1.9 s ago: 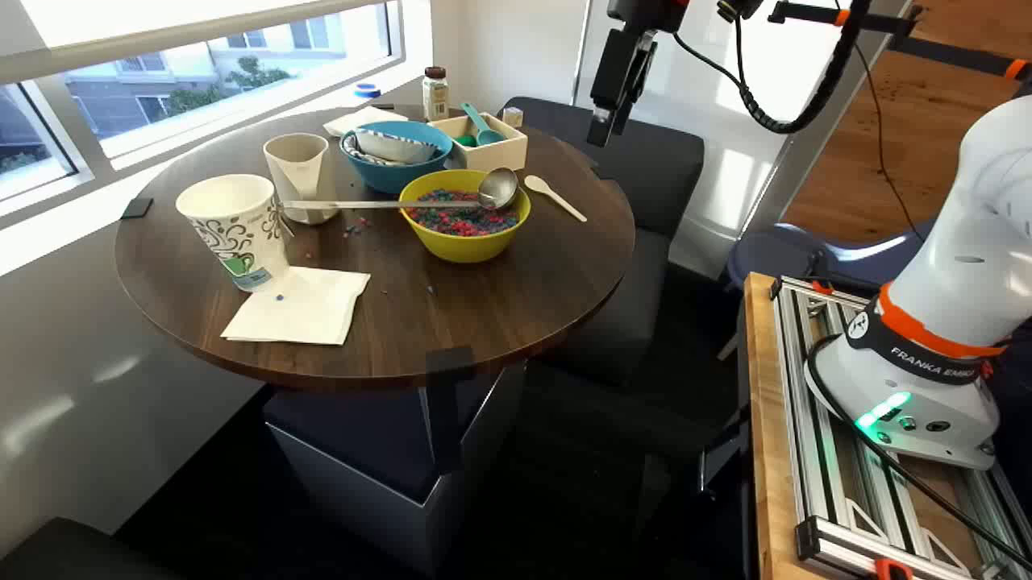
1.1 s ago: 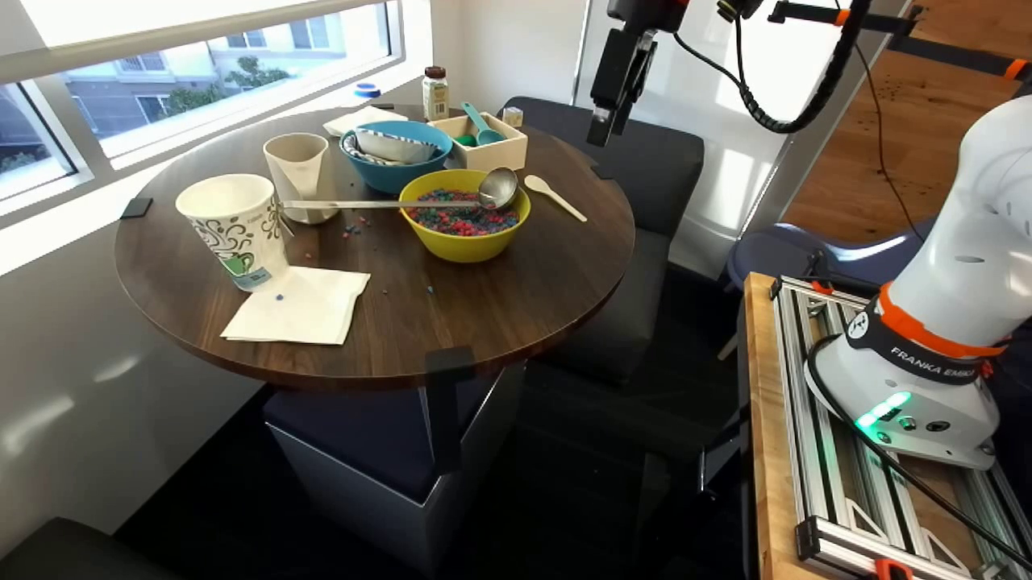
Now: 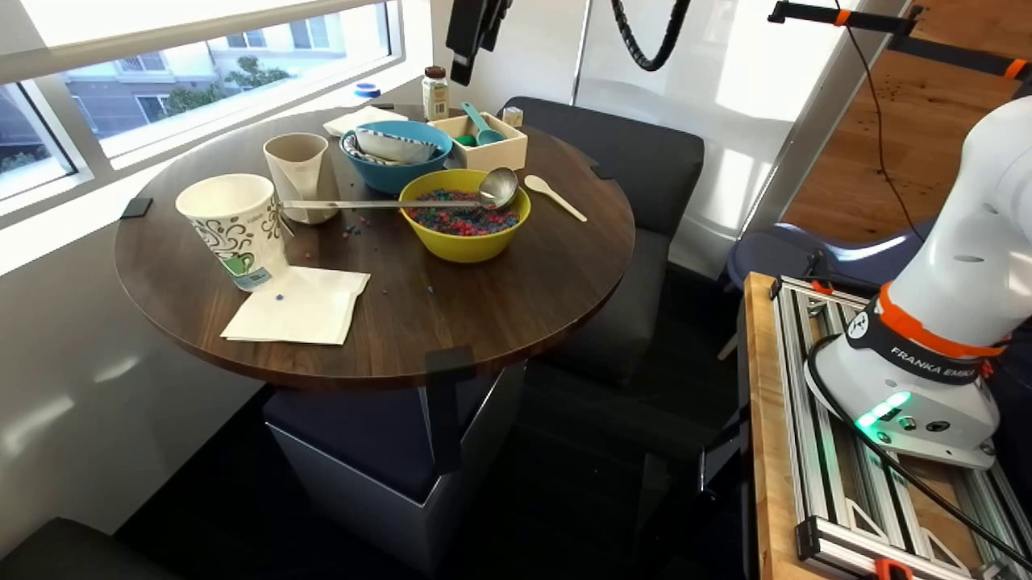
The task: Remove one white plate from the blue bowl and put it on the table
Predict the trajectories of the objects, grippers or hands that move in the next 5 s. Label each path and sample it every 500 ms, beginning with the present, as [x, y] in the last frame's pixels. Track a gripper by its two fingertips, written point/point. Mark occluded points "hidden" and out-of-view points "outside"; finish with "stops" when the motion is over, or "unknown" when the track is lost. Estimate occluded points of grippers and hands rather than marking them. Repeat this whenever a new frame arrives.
gripper: [484, 48]/[461, 81] [439, 71]/[417, 109] [411, 91]/[388, 131] [406, 116]/[384, 154] [405, 117]/[381, 154] [403, 112]/[378, 147] [395, 116]/[374, 149] [379, 130]/[365, 149] [368, 147]/[365, 151] stops

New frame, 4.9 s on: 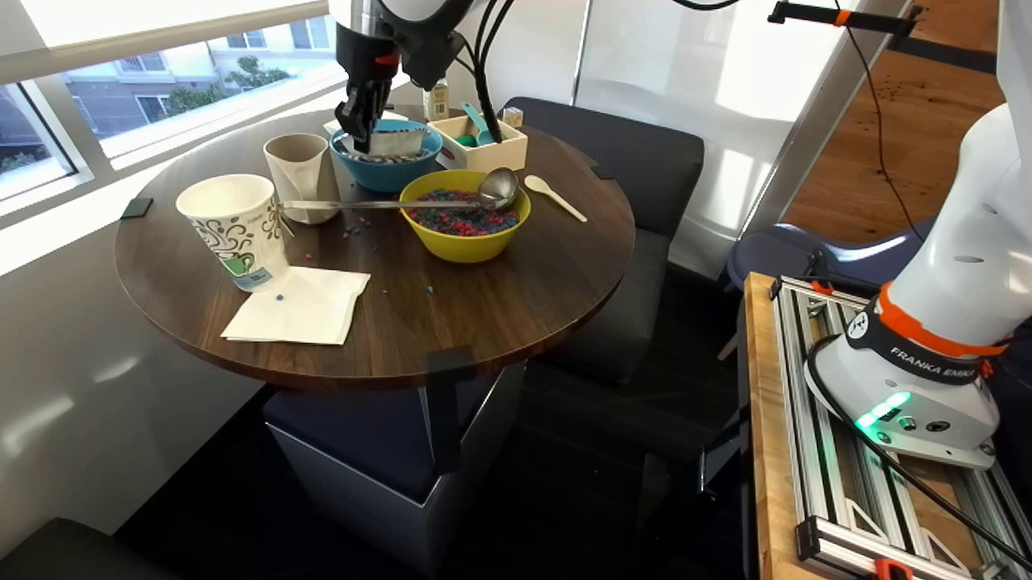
white patterned paper plate: [387, 137] [385, 126] [376, 92] [367, 56] [359, 57] [343, 85] [335, 104] [328, 117] [321, 129] stops
gripper: [363, 150]/[362, 151] [362, 137]/[361, 138] [351, 106]/[350, 108] [338, 64]/[337, 65] [326, 62]/[325, 63] [309, 89]/[308, 90] [310, 106]/[309, 107] [310, 113]/[306, 117] [309, 92]/[288, 114] [317, 83]/[287, 113] [357, 57]/[326, 88]

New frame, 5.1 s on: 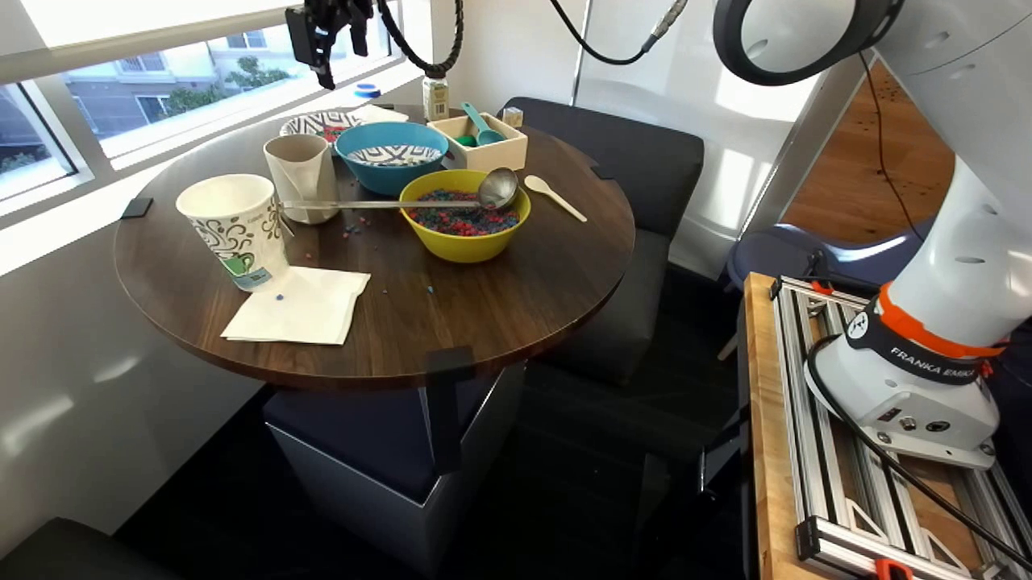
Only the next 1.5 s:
gripper: [360, 55]/[330, 86] [350, 35]/[315, 65] [315, 11]/[267, 38] outside/[251, 22]

